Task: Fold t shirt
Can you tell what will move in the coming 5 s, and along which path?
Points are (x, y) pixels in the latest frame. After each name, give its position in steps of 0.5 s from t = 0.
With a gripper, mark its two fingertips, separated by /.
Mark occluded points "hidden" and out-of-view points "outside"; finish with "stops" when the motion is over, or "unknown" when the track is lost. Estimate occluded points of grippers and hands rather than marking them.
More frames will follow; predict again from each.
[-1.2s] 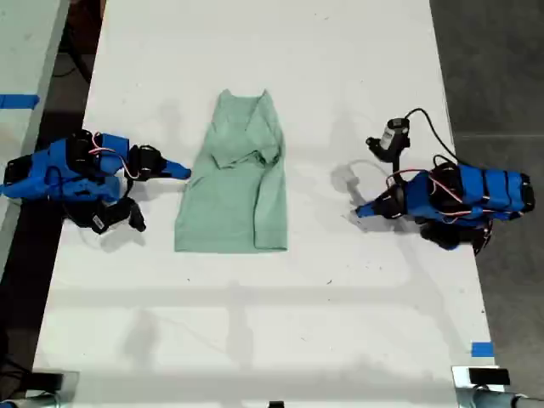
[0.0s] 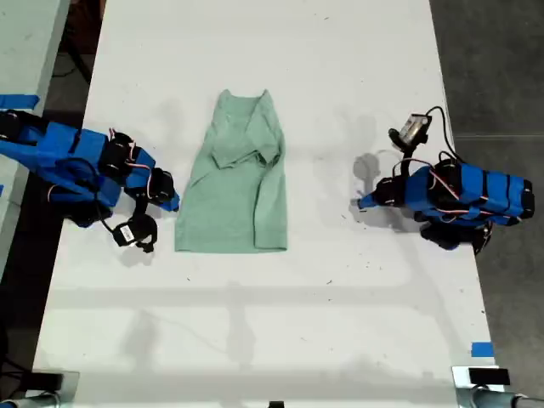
left gripper: (178, 210)/(176, 208) (180, 211)/(179, 210) (182, 212)/(182, 212) (200, 214)/(201, 214) (236, 219)/(239, 220) (238, 212)/(241, 211) (203, 193)/(204, 190) (191, 168)/(192, 166) (190, 162)/(190, 161) stops

